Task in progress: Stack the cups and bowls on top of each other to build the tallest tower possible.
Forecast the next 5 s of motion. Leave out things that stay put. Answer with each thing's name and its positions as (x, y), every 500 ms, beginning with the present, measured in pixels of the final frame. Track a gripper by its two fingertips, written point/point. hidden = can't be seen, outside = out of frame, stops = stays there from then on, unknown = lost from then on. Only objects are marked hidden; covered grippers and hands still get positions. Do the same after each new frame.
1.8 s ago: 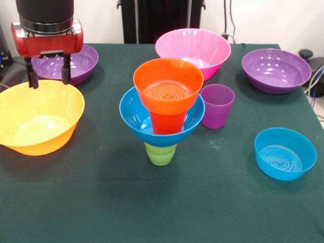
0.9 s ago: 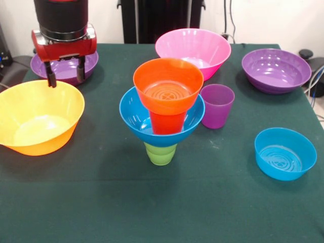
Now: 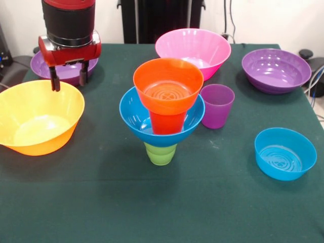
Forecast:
robot gripper: (56, 91)/(84, 86) (54, 96)/(80, 90) (59, 99)/(85, 93) (63, 102)/(89, 96) (64, 103)/(90, 96) (65, 103)/(90, 96) (70, 105)/(94, 98) (68, 103)/(93, 96) (63, 100)/(89, 93) (53, 94)/(80, 90) (54, 95)/(81, 90)

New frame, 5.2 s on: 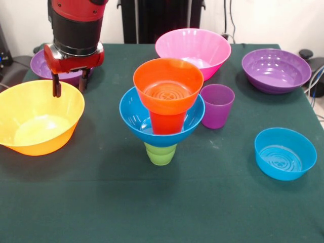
large yellow bowl: (37, 117) (37, 117) (37, 117) (37, 117) (37, 117) (37, 117) (36, 117) (30, 115) (25, 116) (0, 96) (0, 74)
robot gripper: (57, 97)/(83, 91) (58, 98)/(84, 92) (60, 99)/(86, 93) (66, 102)/(90, 95) (69, 104)/(93, 97) (77, 104)/(86, 101) (75, 103)/(84, 100) (69, 97)/(77, 95) (51, 77)/(60, 75) (23, 57)/(33, 56) (0, 39)/(6, 39)

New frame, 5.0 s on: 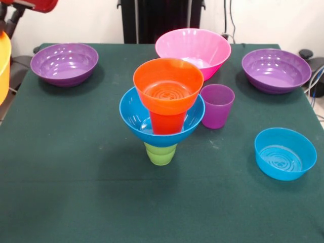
large yellow bowl: (0, 74) hidden hidden hidden (0, 91) (5, 94) (14, 100) (28, 108) (43, 114) (50, 116) (53, 117)
robot gripper: (0, 39)/(6, 39) (0, 34)/(1, 34) (0, 34)/(0, 34) (2, 42)/(4, 42) (15, 53)/(26, 53) (34, 57)/(44, 56) (45, 63)/(55, 62) (58, 72)/(67, 70) (70, 78)/(79, 77) (78, 81)/(86, 79) (78, 82)/(90, 80)

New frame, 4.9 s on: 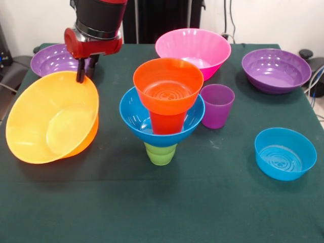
large yellow bowl: (53, 117) (56, 117) (55, 117) (50, 118) (51, 120) (59, 122) stops
robot gripper: (80, 82)/(89, 79) (72, 83)/(95, 80) (68, 82)/(92, 78) (58, 78)/(83, 76) (62, 84)/(87, 81) (70, 90)/(94, 85) (74, 91)/(97, 86) (72, 93)/(95, 88) (69, 95)/(92, 90) stops

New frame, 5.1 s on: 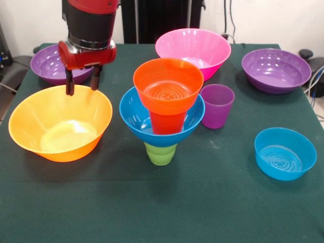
robot gripper: (70, 95)/(94, 90) (69, 85)/(95, 80) (75, 86)/(101, 81) (81, 89)/(106, 83) (89, 92)/(113, 86) (94, 95)/(117, 88) (96, 95)/(118, 88) (97, 97)/(118, 89) (92, 99)/(112, 92) (88, 103)/(108, 96) (90, 111)/(110, 103)

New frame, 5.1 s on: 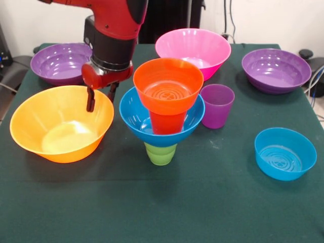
large yellow bowl: (62, 124) (62, 123) (57, 122) (50, 120) (40, 110) (23, 95) (9, 64) (1, 31) (0, 3) (0, 0) (14, 6)
robot gripper: (90, 111)/(110, 103) (95, 113)/(110, 107) (91, 108)/(100, 104) (84, 103)/(92, 99) (72, 92)/(81, 88) (54, 76)/(63, 72) (34, 50)/(44, 47) (15, 22)/(25, 19) outside outside outside

